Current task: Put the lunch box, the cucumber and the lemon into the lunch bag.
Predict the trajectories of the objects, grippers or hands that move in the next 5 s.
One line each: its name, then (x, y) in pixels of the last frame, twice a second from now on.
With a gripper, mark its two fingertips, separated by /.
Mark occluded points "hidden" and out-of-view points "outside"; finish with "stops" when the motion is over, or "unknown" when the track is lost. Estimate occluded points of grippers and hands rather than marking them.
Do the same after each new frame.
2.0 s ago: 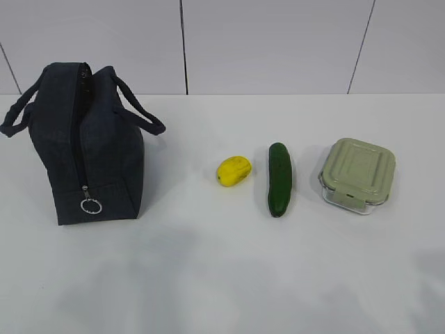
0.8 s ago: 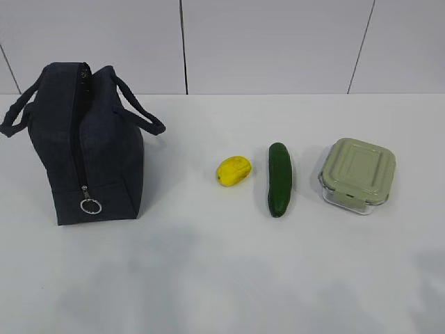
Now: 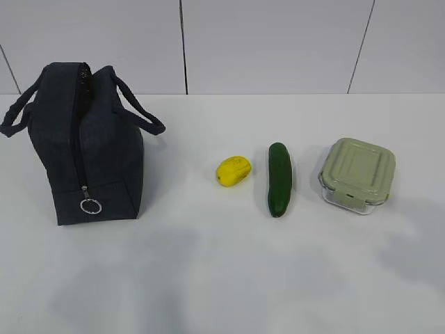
robot's right gripper: outside outside (418, 131)/outside (372, 152)/(414, 169) (339, 128)/(375, 148) (383, 110)/(414, 132) (396, 135)/(422, 158) (401, 135)/(420, 157) (406, 149)/(423, 172) (399, 156)/(414, 179) (398, 159)/(413, 182)

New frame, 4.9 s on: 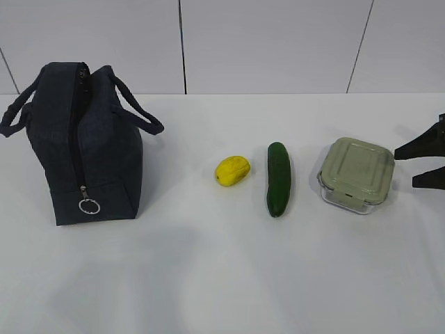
lunch box with green lid: (357, 175) (357, 175) (357, 175) (354, 174) (351, 173) (347, 172) (341, 171) (334, 170) stops
robot's right gripper: (399, 157)/(414, 180) (393, 160)/(407, 185) (381, 157)/(396, 183) (369, 157)/(387, 181) (360, 157)/(378, 180) (352, 164)/(368, 188) (350, 165)/(363, 187) (349, 167)/(360, 185) stops

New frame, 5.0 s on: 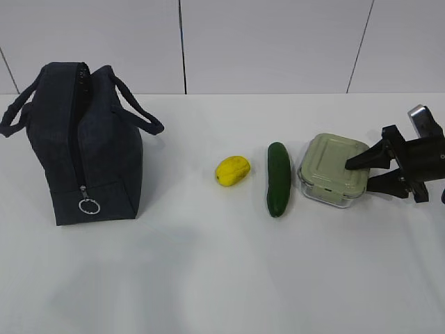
lunch box with green lid: (334, 170) (333, 170) (332, 170) (331, 169) (328, 165) (326, 162) (319, 153) (303, 134) (288, 115) (258, 96) (226, 76)
robot's right gripper: (349, 167)/(360, 184) (350, 167)/(359, 183) (350, 167)/(359, 182) (349, 167)/(359, 182) (345, 159)/(353, 175) (344, 159)/(351, 175) (344, 153)/(351, 169) (335, 133)/(341, 150) (307, 115)/(314, 131) (277, 74)/(284, 92) (245, 66)/(253, 85)

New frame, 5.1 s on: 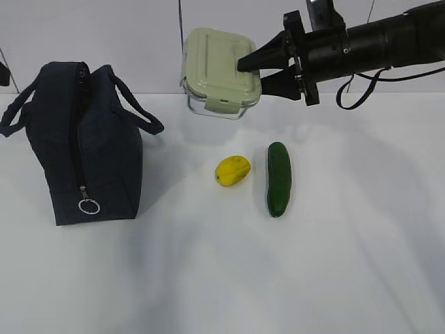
dark navy lunch bag: (86, 143) (86, 143) (92, 145) (94, 114) (119, 117) (128, 118) (119, 141) (114, 146) (112, 147) (109, 145) (107, 143)
lunch box with green lid: (221, 73) (184, 79) (161, 74) (155, 72) (155, 93) (148, 111) (133, 139) (126, 150) (122, 154) (118, 155) (117, 156)
robot's left gripper: outside/(7, 78) (30, 102)/(50, 95) (58, 110)/(59, 110) (85, 60)/(85, 60) (104, 50)/(104, 50) (132, 52)/(133, 51) (137, 82)/(138, 81) (136, 96)/(136, 96) (140, 108)/(141, 108) (130, 101)/(130, 101) (113, 96)/(113, 96)
robot's right gripper: (239, 68)/(247, 86) (205, 73)/(215, 92) (184, 68)/(194, 88) (180, 66)/(190, 87) (184, 85)/(196, 102) (161, 100)/(175, 115) (144, 130)/(156, 144) (137, 150)/(149, 164) (133, 147)/(148, 165) (123, 149)/(137, 167) (135, 140)/(156, 151)

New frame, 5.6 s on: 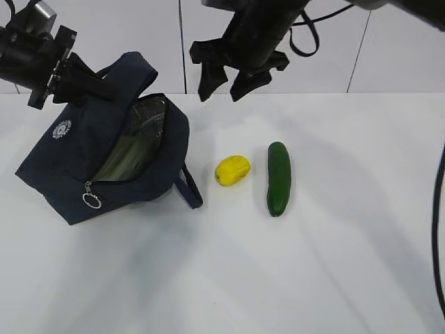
dark navy lunch bag: (105, 143) (105, 143) (105, 143) (105, 143) (105, 143) (105, 143) (105, 143) (105, 142) (113, 138) (120, 135) (110, 134)
lunch box with green lid: (117, 157) (117, 157) (117, 157) (117, 157) (117, 157) (117, 157) (117, 157) (117, 157) (120, 153) (123, 148) hidden
green cucumber: (280, 180) (280, 180) (280, 180) (279, 179) (277, 179) (275, 178) (273, 171) (204, 125) (177, 125) (150, 126) (126, 133)
robot's left gripper: (114, 97)/(114, 97) (113, 98)/(114, 98) (114, 98)/(114, 98) (113, 99)/(113, 99) (112, 102)/(112, 102) (112, 102)/(112, 102) (112, 102)/(112, 101) (111, 98)/(111, 98) (116, 84)/(117, 83) (121, 78)/(121, 77) (121, 78)/(121, 77)
robot's right gripper: (202, 97)/(229, 97) (253, 129)/(282, 125) (272, 147)/(301, 142) (270, 174)/(298, 170) (263, 180)/(290, 178) (263, 180)/(285, 178) (263, 173)/(281, 172) (196, 125)/(213, 129) (149, 105)/(165, 113) (140, 117)/(155, 126) (135, 110)/(155, 123)

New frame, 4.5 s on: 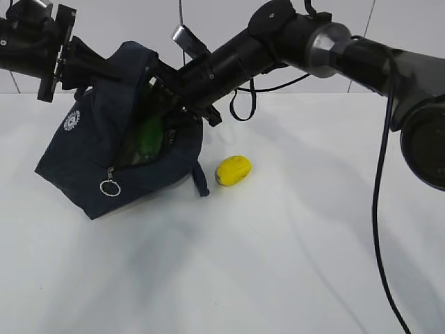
dark navy lunch bag: (120, 135) (111, 134) (101, 133) (91, 134) (83, 136) stops
green cucumber: (151, 126) (127, 133) (103, 140) (83, 142) (73, 140) stops
robot's left gripper: (121, 78)/(121, 77) (121, 78)/(121, 77) (86, 74)/(86, 73) (54, 80)/(54, 79) (50, 86)/(50, 86) (49, 86)/(50, 86) (48, 90)/(49, 90) stops
robot's right gripper: (140, 118)/(155, 127) (135, 110)/(155, 123) (142, 117)/(161, 129) (170, 122)/(192, 130) (200, 133)/(223, 140) (215, 134)/(239, 143) (215, 147)/(239, 156) (220, 147)/(244, 156) (219, 166)/(242, 175) (218, 170)/(241, 177) (219, 171)/(238, 176)

